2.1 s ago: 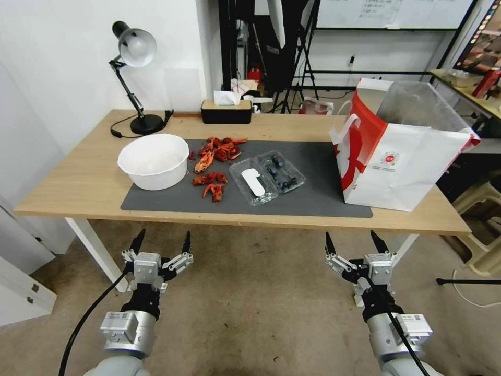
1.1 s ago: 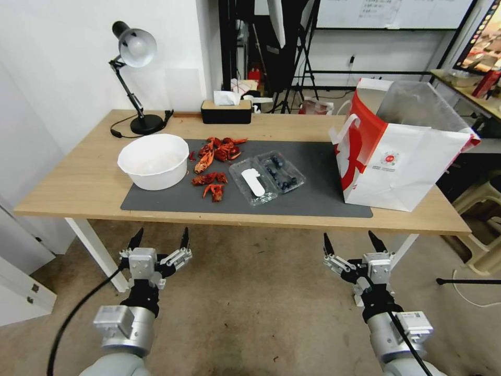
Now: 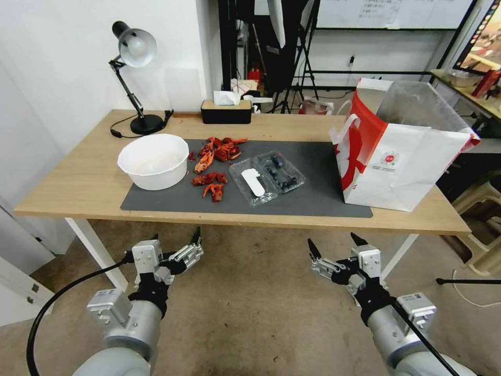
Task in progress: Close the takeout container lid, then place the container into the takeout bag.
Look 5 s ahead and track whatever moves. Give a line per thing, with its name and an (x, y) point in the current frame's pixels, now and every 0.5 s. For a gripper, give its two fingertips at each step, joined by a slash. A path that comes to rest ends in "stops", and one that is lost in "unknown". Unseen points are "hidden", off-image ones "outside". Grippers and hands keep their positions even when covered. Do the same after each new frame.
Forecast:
robot's left gripper: (160, 236)/(200, 229) (168, 236)/(206, 232) (168, 236)/(206, 232) (167, 239)/(204, 235) (166, 241)/(204, 237) (168, 243)/(206, 240) (173, 245)/(211, 243) (174, 246)/(212, 244) (176, 247)/(214, 246) stops
robot's right gripper: (350, 234)/(310, 240) (337, 208)/(301, 218) (319, 175)/(289, 182) (313, 167)/(283, 172) (310, 165)/(281, 169) (313, 157)/(284, 161) (316, 162)/(287, 166) (315, 168)/(286, 171) (318, 172)/(289, 174) (319, 175)/(290, 177) (322, 179)/(293, 180)

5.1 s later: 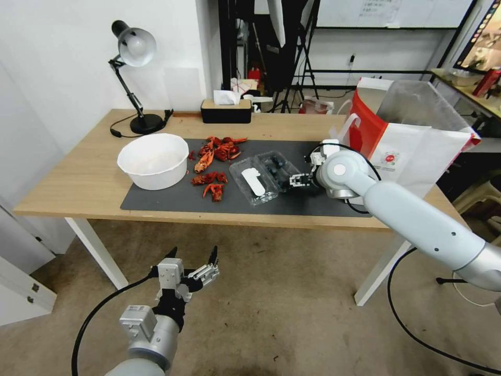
clear plastic blueberry container: (267, 178) (268, 180) (269, 183) (269, 185) (273, 188) (270, 189) stops
robot's left gripper: (179, 249)/(217, 248) (180, 249)/(218, 248) (180, 249)/(218, 248) (182, 249)/(220, 249) (183, 250)/(221, 249) (183, 251)/(221, 250) (184, 252)/(222, 252) (184, 250)/(222, 250) (185, 249)/(223, 248) (188, 248)/(225, 247) (193, 247)/(229, 245)
robot's right gripper: (322, 181)/(293, 182) (322, 185)/(293, 186) (322, 191)/(292, 193) (325, 193)/(294, 195) (324, 198)/(293, 201) (319, 201)/(288, 205) (320, 191)/(288, 191) (330, 157)/(300, 162) (361, 171)/(325, 179) (367, 225)/(332, 231) (361, 235)/(327, 241)

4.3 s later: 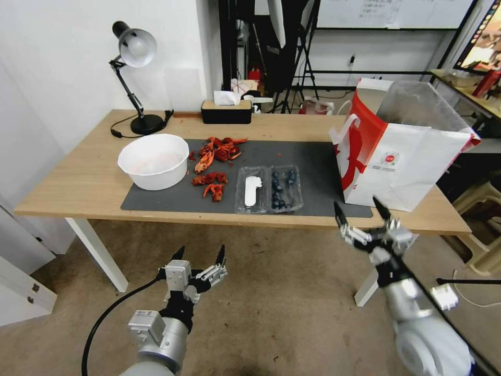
robot's left gripper: (186, 247)/(224, 246) (189, 247)/(226, 247) (198, 238)/(229, 229) (231, 223)/(254, 205) (253, 223)/(276, 202) (252, 219)/(276, 198) (257, 218)/(282, 198) (264, 217)/(288, 198) (264, 216)/(287, 197) (262, 217)/(286, 199) (260, 217)/(283, 197)
robot's right gripper: (371, 203)/(335, 209) (363, 234)/(329, 239) (348, 233)/(314, 241) (352, 239)/(318, 248) (356, 244)/(320, 253) (352, 248)/(317, 256) (348, 253)/(313, 260) (347, 255)/(312, 262) stops

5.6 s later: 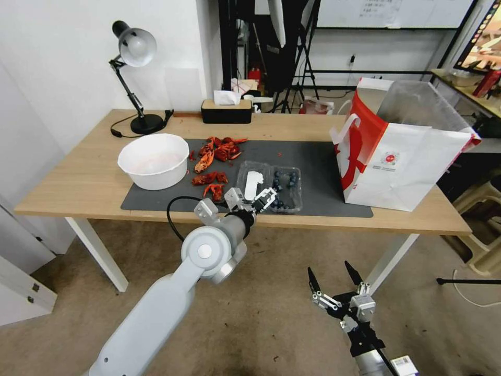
clear plastic blueberry container: (268, 187) (272, 183) (275, 180) (279, 180) (284, 181) (287, 181) (288, 183) stops
robot's left gripper: (258, 210)/(279, 189) (260, 200)/(281, 181) (258, 192)/(281, 178) (262, 186)/(287, 179) (273, 182)/(300, 183) (287, 180)/(313, 180) (291, 184)/(314, 174) (292, 191)/(308, 182) (293, 195)/(296, 193) (290, 195)/(290, 195) (288, 195)/(289, 195)
robot's right gripper: (344, 262)/(309, 269) (343, 264)/(308, 271) (342, 267)/(307, 274) (343, 267)/(307, 275) (345, 268)/(310, 276) (347, 268)/(311, 276) (350, 269)/(313, 276) (351, 269)/(315, 276) (351, 265)/(315, 272) (362, 209)/(336, 202) (339, 188)/(323, 170)

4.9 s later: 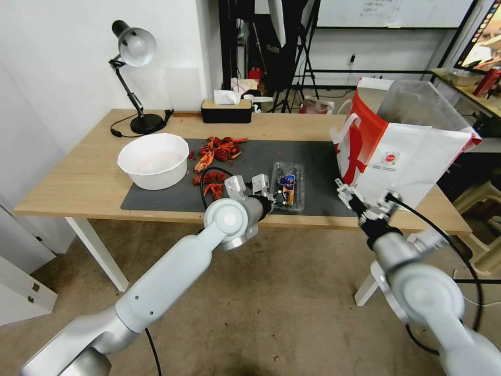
clear plastic blueberry container: (287, 186) (287, 186) (287, 186) (286, 186) (284, 186) (285, 186) (290, 184) (289, 182) (302, 139) (371, 56) (426, 55)
robot's left gripper: (289, 195)/(289, 195) (287, 195)/(287, 195) (284, 193)/(284, 193) (284, 194)/(284, 194) (282, 193)/(283, 193) (262, 187)/(262, 187) (205, 203)/(215, 203) (178, 221)/(208, 222) (172, 229)/(207, 228) (171, 233)/(205, 232) (173, 235)/(207, 234)
robot's right gripper: (346, 190)/(330, 172) (316, 192)/(296, 177) (307, 189)/(286, 175) (297, 193)/(280, 181) (290, 192)/(285, 188) (287, 185)/(286, 185) (289, 180)/(289, 180) (293, 182)/(293, 182) (295, 140)/(295, 140) (382, 51)/(382, 51) (434, 58)/(434, 58)

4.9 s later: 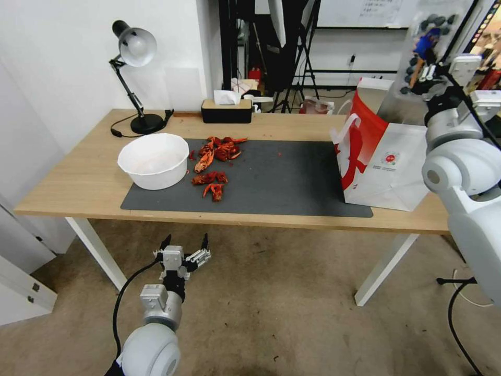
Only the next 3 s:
clear plastic blueberry container: (429, 47) (412, 85) (402, 108) hidden hidden hidden hidden
robot's right gripper: (432, 53)/(432, 53) (424, 84)/(415, 83) (428, 91)/(397, 84) (396, 81)/(360, 77) (366, 137)/(329, 143) (372, 197)/(336, 200) (373, 236)/(337, 236)

